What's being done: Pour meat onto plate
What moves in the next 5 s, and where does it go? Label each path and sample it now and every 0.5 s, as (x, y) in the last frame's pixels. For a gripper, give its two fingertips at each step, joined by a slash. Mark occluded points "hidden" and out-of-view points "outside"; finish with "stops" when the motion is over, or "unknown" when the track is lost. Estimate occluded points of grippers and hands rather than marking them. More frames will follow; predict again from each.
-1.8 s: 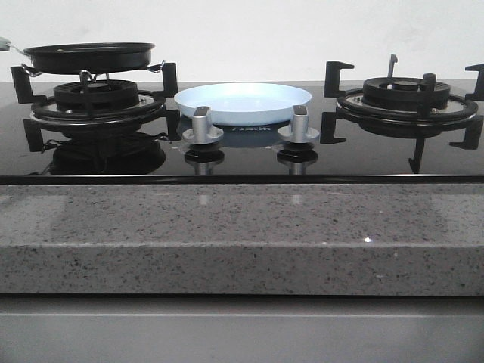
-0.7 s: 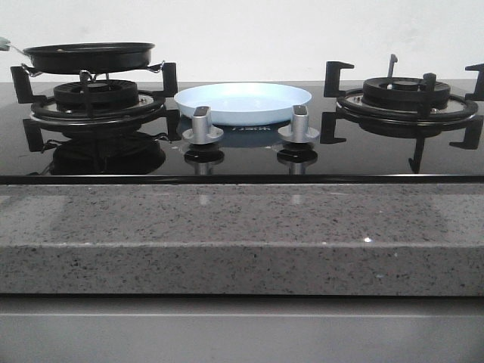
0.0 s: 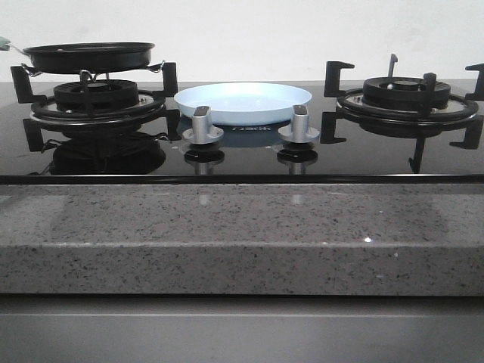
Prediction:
light blue plate: (243, 103) (243, 103) (243, 103) (243, 103) (243, 103) (243, 103) (243, 103) (243, 103) (248, 108) (241, 74) (238, 27)
robot's right gripper: outside outside outside outside (445, 72)/outside (339, 90)/(381, 102) (309, 112)/(345, 121) (310, 126)/(338, 132) (320, 130)/(322, 131) (315, 101)/(317, 101) (342, 45)/(344, 46)

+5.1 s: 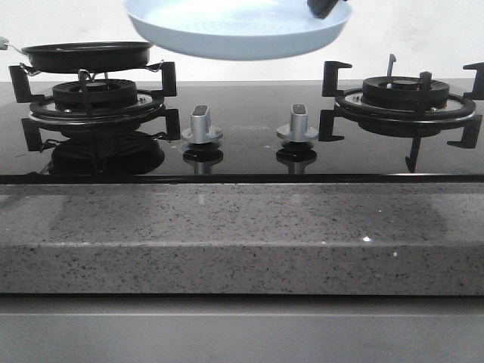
light blue plate: (238, 20) (249, 83) (246, 101) (245, 107) stops
black frying pan: (88, 57) (88, 57) (88, 57) (88, 57) (88, 57) (88, 57) (88, 57) (83, 54) (77, 36) (83, 7) (182, 17)
brown meat pieces: hidden hidden hidden hidden hidden hidden hidden hidden (80, 34) (98, 7) (190, 22)
robot's left gripper: outside outside outside outside outside outside outside/(23, 48) (15, 57)/(20, 46) outside outside outside
robot's right gripper: (346, 45)/(348, 46) (352, 103)/(355, 104) (346, 124)/(348, 125) stops

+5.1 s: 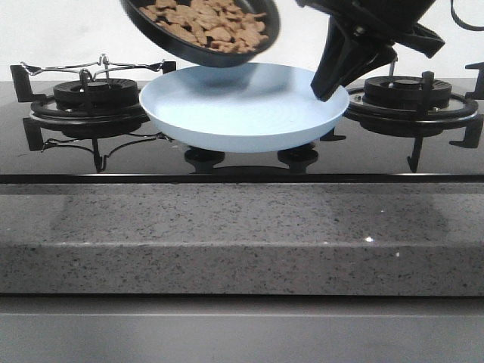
black frying pan: (199, 18) (226, 3) (213, 0) (213, 0) (194, 0) (122, 0) (100, 15) (93, 34) (87, 52) stops
brown meat pieces: (206, 25) (229, 15) (224, 30) (229, 99) (230, 113) stops
robot's left gripper: outside outside outside outside outside outside (10, 27)/(14, 16) (12, 53)/(15, 42) (15, 65)/(24, 25) outside outside

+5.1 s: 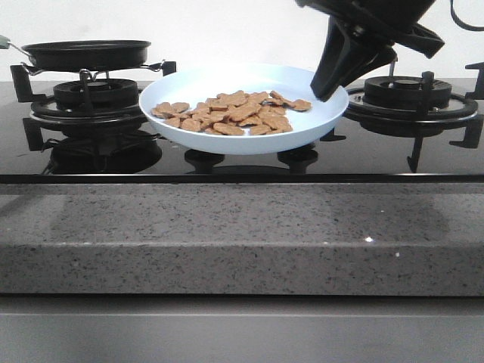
light blue plate: (244, 109) (244, 109) (242, 93) (240, 55) (244, 72) (248, 89) (248, 107) stops
brown meat pieces: (230, 113) (230, 113) (229, 98) (228, 60) (237, 76) (245, 91) (244, 109) stops
robot's right gripper: (345, 125)/(347, 125) (345, 125)/(347, 125) (345, 125)/(347, 125) (342, 73)/(344, 74) (333, 78)/(335, 79) (324, 106)/(325, 106) (317, 106)/(332, 111) (338, 30)/(358, 39) (470, 60)/outside outside outside

